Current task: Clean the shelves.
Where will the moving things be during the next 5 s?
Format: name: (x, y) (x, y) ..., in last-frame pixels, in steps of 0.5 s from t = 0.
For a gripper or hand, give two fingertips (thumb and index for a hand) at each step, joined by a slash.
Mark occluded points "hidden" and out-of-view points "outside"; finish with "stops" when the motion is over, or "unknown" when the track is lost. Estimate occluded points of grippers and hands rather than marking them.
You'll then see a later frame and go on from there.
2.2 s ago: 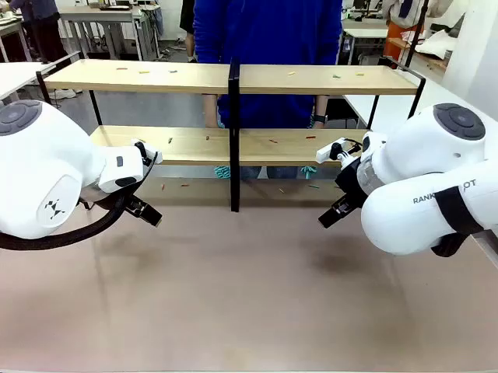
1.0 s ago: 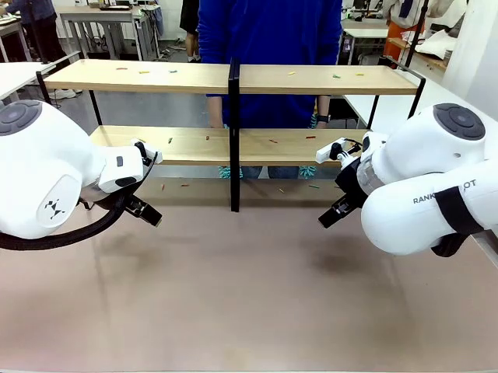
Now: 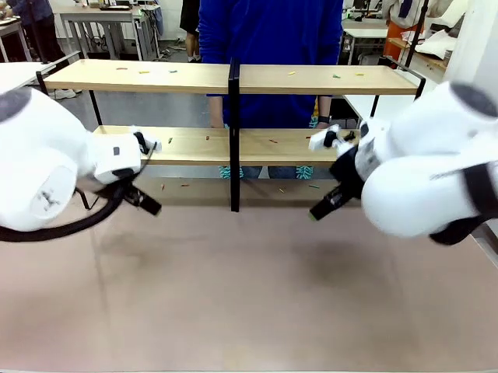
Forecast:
turquoise microfiber duster: (307, 165) (308, 165) (309, 165) (303, 160) (282, 120) (268, 42) (276, 2) hidden hidden hidden hidden
human hand on the right: (313, 148)/(317, 155) (313, 149)/(318, 156) (314, 149)/(319, 156) (310, 140)/(314, 148) (295, 99)/(294, 109) (281, 36)/(276, 43) (280, 1)/(275, 6) outside outside outside outside
robot's left gripper: (159, 213)/(132, 195) (98, 95)/(62, 73) (87, 103)/(53, 83) (15, 66)/outside (26, 64)/outside (36, 66)/(1, 55) (49, 58)/(1, 53) (82, 71)/(30, 59) (91, 76)/(39, 62) stops
robot's right gripper: (337, 198)/(311, 215) (412, 119)/(376, 135) (411, 98)/(373, 108) (458, 52)/(420, 50) (470, 38)/(434, 35) (467, 41)/(430, 39) (460, 50)/(424, 49) (465, 51)/(431, 50) (465, 52)/(431, 51) (463, 55)/(429, 55) (471, 41)/(436, 41)

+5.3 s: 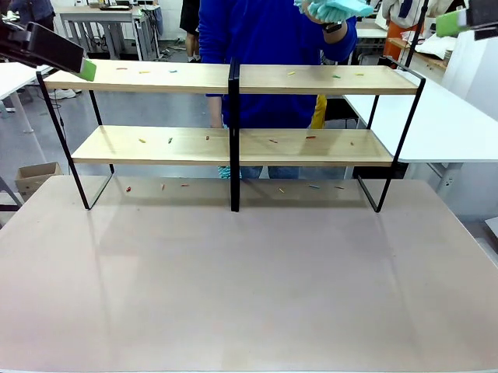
turquoise microfiber duster: (333, 5) (333, 12) (330, 14) (329, 16) (329, 18) (330, 20) (331, 18) (331, 20) (333, 20) (334, 20) (342, 19)
human hand on the right: (304, 5)/(311, 12) (300, 10)/(310, 18) (299, 13)/(314, 24) (298, 15)/(316, 29) (298, 16)/(317, 31) (299, 18)/(318, 33) (300, 16)/(319, 33) (300, 17)/(319, 34) (301, 18)/(320, 35) (303, 18)/(322, 36) (308, 29)/(311, 43)
robot's right gripper: (472, 34)/(436, 25) (434, 48)/(391, 28) (434, 59)/(385, 44) (433, 58)/(383, 46) (432, 65)/(381, 55) (417, 66)/(386, 34) (380, 64)/(357, 21) (345, 63)/(328, 20) (348, 40)/(340, 5) (340, 40)/(337, 28) (338, 40)/(336, 33)

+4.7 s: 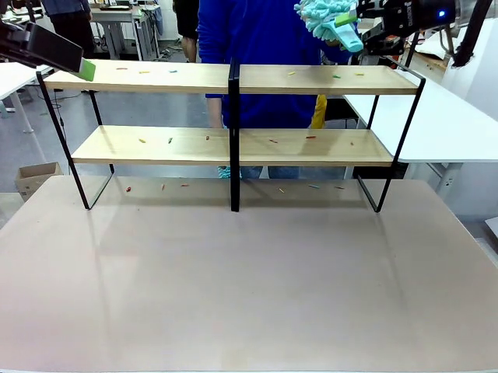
turquoise microfiber duster: (335, 20) (346, 19) (420, 14) hidden hidden hidden hidden hidden hidden hidden (455, 197)
turquoise microfiber duster: (226, 165) (230, 166) (233, 167) (240, 161) (251, 152) (263, 142) (274, 133) (246, 126) (218, 119) (190, 112) (162, 106)
human hand on the left: (223, 148)/(218, 155) (227, 150)/(223, 157) (229, 159)/(225, 166) (230, 161)/(227, 170) (234, 154)/(230, 161) (238, 146)/(233, 153) (242, 138)/(236, 145) (222, 121)/(215, 128) (202, 105)/(195, 112) (181, 89)/(174, 95) (161, 73)/(153, 78)
human hand on the right: (303, 19)/(323, 37) (312, 37)/(302, 47) (318, 100)/(307, 107) (312, 148)/(316, 157) (300, 142)/(303, 151) (287, 135)/(291, 145) (275, 129)/(278, 139) (280, 133)/(283, 143) (286, 137)/(289, 146) (292, 141)/(295, 150) (297, 145)/(300, 154)
robot's right gripper: (340, 45)/(335, 25) (341, 40)/(340, 34) (455, 50)/(452, 45) outside outside outside outside outside outside outside outside

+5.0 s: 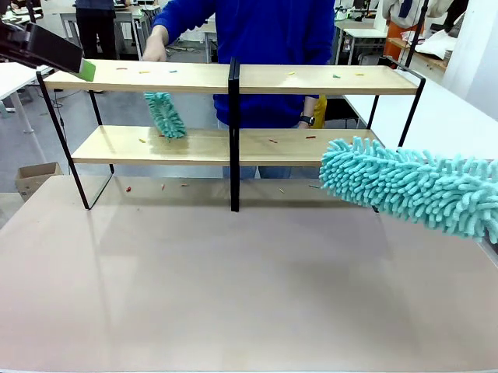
turquoise microfiber duster: (455, 197) (410, 184) (360, 172) (328, 156) (313, 143) (307, 140) (329, 148) (366, 159) (379, 172) (393, 186) (482, 156)
turquoise microfiber duster: (162, 106) (126, 133) (95, 154) (135, 124) (186, 125) (218, 149) (221, 162) hidden hidden (219, 159) (286, 42)
small yellow scrap: (142, 141) (130, 183) (121, 217) stops
small green scrap: (170, 141) (155, 187) (143, 224) stops
thin dark red scrap: (273, 141) (273, 141) (273, 141) hidden hidden hidden hidden hidden hidden hidden (409, 202)
small red scrap: (310, 138) hidden hidden hidden hidden hidden hidden hidden hidden hidden (395, 188)
small green scrap: hidden hidden hidden (352, 143) hidden hidden hidden hidden hidden hidden (394, 225)
human hand on the left: (161, 73)/(153, 78) (132, 97)/(124, 101) (107, 115)/(98, 117) (150, 99)/(141, 102) (195, 108)/(184, 111) (218, 131)/(209, 136) (217, 156)/(211, 160) (213, 169)/(206, 170) (215, 153)/(209, 156) (217, 138)/(211, 143) (263, 50)/(258, 60)
human hand on the right: (297, 145)/(300, 154) (296, 142)/(299, 151) (296, 139)/(300, 147) (308, 139)/(312, 148) (316, 141)/(319, 150) (315, 146)/(319, 154) (307, 158)/(309, 165) (303, 167)/(302, 174) (304, 159)/(305, 167) (304, 152)/(307, 161) (315, 148)/(319, 157)
robot's right gripper: outside outside (408, 194)/(404, 195) (372, 172)/(368, 172) (359, 166)/(355, 167) (345, 168)/(342, 169) (357, 174)/(353, 174) (413, 184)/(406, 183) (389, 187)/(383, 187) (456, 211)/(452, 211) outside

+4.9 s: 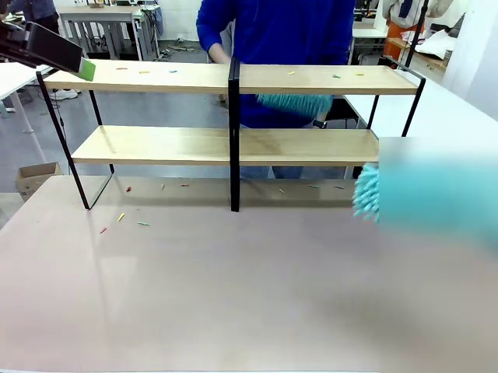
turquoise microfiber duster: (467, 203) (483, 142) (485, 124) (486, 106) (487, 89) (488, 71) (489, 53) (489, 45) (463, 116) (382, 292) (348, 272)
turquoise microfiber duster: (280, 96) hidden hidden hidden hidden hidden hidden hidden hidden (219, 144) (207, 112)
small yellow scrap: (291, 73) (303, 88) (318, 106) (334, 125) (349, 143) (364, 162) (379, 180) (391, 195) stops
small green scrap: (336, 76) (343, 93) (351, 114) (359, 135) (368, 155) (376, 176) (384, 197) (391, 214) stops
small yellow scrap: (360, 75) (364, 91) (370, 111) (376, 132) (382, 152) (388, 173) (394, 193) (398, 210) stops
human hand on the left: (247, 81)/(240, 88) (257, 65)/(251, 74) (250, 84)/(244, 92) (242, 103)/(236, 109) (235, 122)/(228, 127) (227, 141)/(221, 145) (220, 160)/(213, 162) (214, 176)/(207, 175) (214, 166)/(208, 163) (215, 115)/(208, 119) (211, 79)/(203, 84)
human hand on the right: (313, 148)/(317, 157) (314, 151)/(318, 160) (312, 155)/(316, 163) (311, 159)/(314, 166) (309, 162)/(313, 169) (308, 166)/(311, 173) (306, 170)/(309, 176) (306, 172)/(309, 179) (310, 170)/(312, 177) (314, 161)/(310, 168) (325, 147)/(326, 157)
robot's right gripper: outside outside outside outside outside outside outside outside outside outside (427, 282)/(426, 287)

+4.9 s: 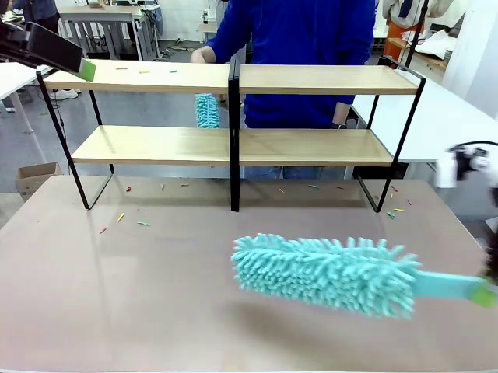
turquoise microfiber duster: (370, 280) (262, 240) (381, 288) (390, 293) (399, 298) (377, 247) (330, 126) (310, 63) (278, 56) (267, 52) (257, 48)
turquoise microfiber duster: (206, 100) (210, 159) (200, 162) (167, 163) (135, 165) (127, 161) (175, 157) (220, 161) hidden hidden (226, 163)
small red scrap: (128, 189) (128, 189) (128, 189) hidden hidden hidden (76, 190) stops
small tan scrap: (163, 186) (163, 186) (163, 186) hidden hidden hidden (89, 185) stops
small orange scrap: (184, 185) (184, 185) (184, 185) hidden hidden hidden (82, 190) stops
human hand on the left: (209, 68)/(202, 74) (218, 123)/(210, 124) (208, 127)/(200, 130) (184, 132)/(176, 134) (160, 136)/(152, 139) (154, 137)/(146, 140) (187, 140)/(180, 144) (216, 155)/(211, 158) (214, 176)/(209, 176) (218, 160)/(213, 164) (223, 145)/(218, 152)
human hand on the right: (327, 149)/(328, 159) (320, 141)/(321, 151) (318, 138)/(317, 148) (316, 138)/(316, 148) (314, 138)/(314, 148) (312, 138)/(312, 149) (311, 147)/(310, 157) (309, 163)/(307, 171) (307, 171)/(310, 178) (310, 164)/(310, 173) (313, 158)/(310, 167)
robot's right gripper: (469, 293)/(469, 299) (312, 262)/(308, 265) (464, 300)/(465, 304) (472, 302)/(473, 306) (472, 302)/(473, 306) outside (383, 123)/(380, 125) (390, 105)/(387, 106) (331, 90)/(326, 92) (313, 88)/(307, 90) (294, 71)/(287, 74)

